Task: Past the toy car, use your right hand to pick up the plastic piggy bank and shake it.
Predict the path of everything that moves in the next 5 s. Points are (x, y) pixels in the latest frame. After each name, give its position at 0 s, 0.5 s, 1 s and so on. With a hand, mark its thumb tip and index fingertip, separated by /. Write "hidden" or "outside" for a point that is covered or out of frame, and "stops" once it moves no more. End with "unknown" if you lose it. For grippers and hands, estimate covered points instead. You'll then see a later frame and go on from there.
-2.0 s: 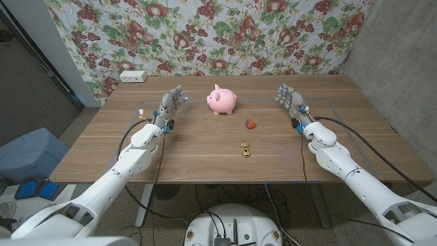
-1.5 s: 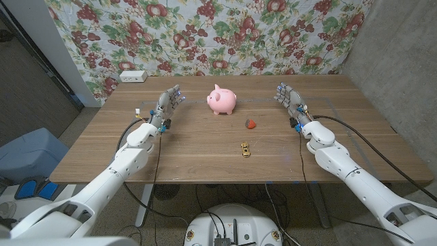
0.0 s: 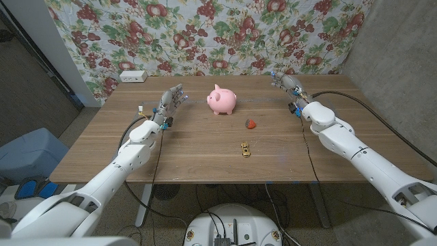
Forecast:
right robot hand: (276, 74)/(272, 73) (274, 70)/(269, 71) (271, 68)/(266, 67) (270, 67)/(263, 65) (268, 67)/(260, 64) (263, 67)/(254, 64) (259, 68)/(251, 65) (251, 70)/(248, 66) (242, 73)/(244, 67) (236, 76)/(240, 67) (231, 79)/(237, 68)

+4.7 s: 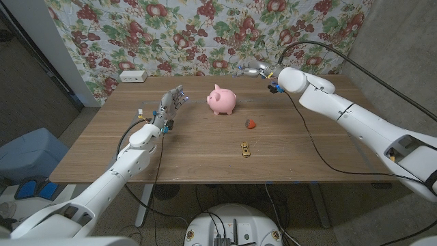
right robot hand: (233, 77)/(238, 67) (230, 80)/(236, 68) (227, 83)/(231, 68) (222, 87)/(226, 71) (218, 91)/(223, 73) (216, 95)/(221, 76) (216, 98)/(220, 78) (216, 101)/(220, 81) (215, 103)/(219, 83) (216, 105)/(219, 85) (217, 107)/(220, 86)

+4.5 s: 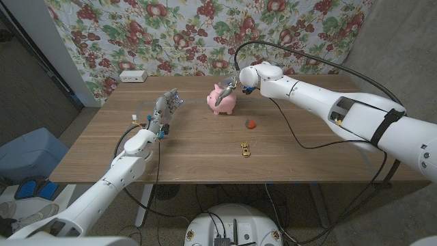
pink plastic piggy bank: (222, 101) (221, 101) (221, 101) (221, 102) (221, 103) (222, 103) (224, 102) (225, 98) (228, 93) (230, 90) (234, 86)
right robot hand: (216, 105)/(219, 85) (217, 107)/(220, 86) (216, 107)/(220, 87) (215, 108)/(220, 88) (215, 108)/(220, 88) (217, 109)/(222, 88) (218, 107)/(224, 85) (219, 102)/(226, 82) (222, 98)/(229, 78) (224, 92)/(233, 74) (228, 87)/(238, 72)

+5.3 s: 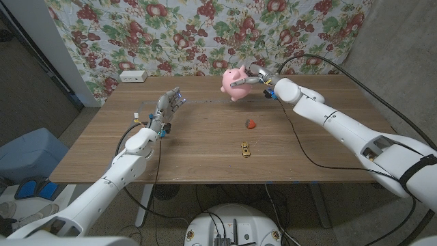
pink plastic piggy bank: (236, 83) (242, 80) (247, 77) (252, 73) (259, 69) (268, 65) (274, 64) (272, 66) (266, 72) (263, 75) (265, 72)
right robot hand: (231, 85)/(241, 70) (236, 81)/(247, 68) (241, 78)/(252, 66) (247, 73)/(258, 63) (254, 69)/(266, 60) (264, 64)/(277, 57) (270, 62)/(283, 56) (268, 64)/(281, 58) (262, 70)/(274, 64) (259, 72)/(272, 67) (261, 70)/(274, 64)

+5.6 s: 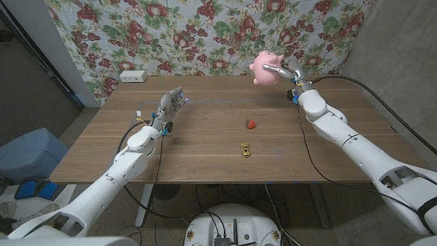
pink plastic piggy bank: (267, 68) (268, 67) (269, 66) (270, 66) (264, 74) (264, 79) (266, 74) (269, 69) (276, 63) (277, 62) (273, 65)
right robot hand: (263, 66)/(276, 59) (264, 65)/(277, 59) (266, 64)/(278, 59) (267, 64)/(279, 58) (260, 71)/(272, 66) (259, 74)/(272, 70) (262, 70)/(275, 66) (265, 66)/(278, 61) (272, 60)/(285, 56) (273, 59)/(286, 55) (269, 63)/(282, 58)

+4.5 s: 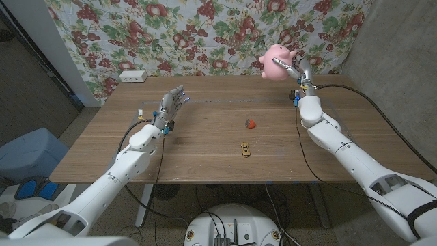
pink plastic piggy bank: (277, 62) (273, 65) (265, 72) (260, 80) (259, 81) (261, 76) (266, 69) (271, 64) (271, 64) (265, 71) (261, 77)
right robot hand: (273, 59)/(286, 55) (269, 63)/(282, 58) (261, 69)/(274, 64) (255, 76)/(269, 71) (254, 77)/(268, 72) (257, 72)/(270, 67) (262, 66)/(275, 60) (267, 61)/(280, 56) (266, 62)/(280, 57) (260, 68)/(274, 63) (257, 73)/(270, 68)

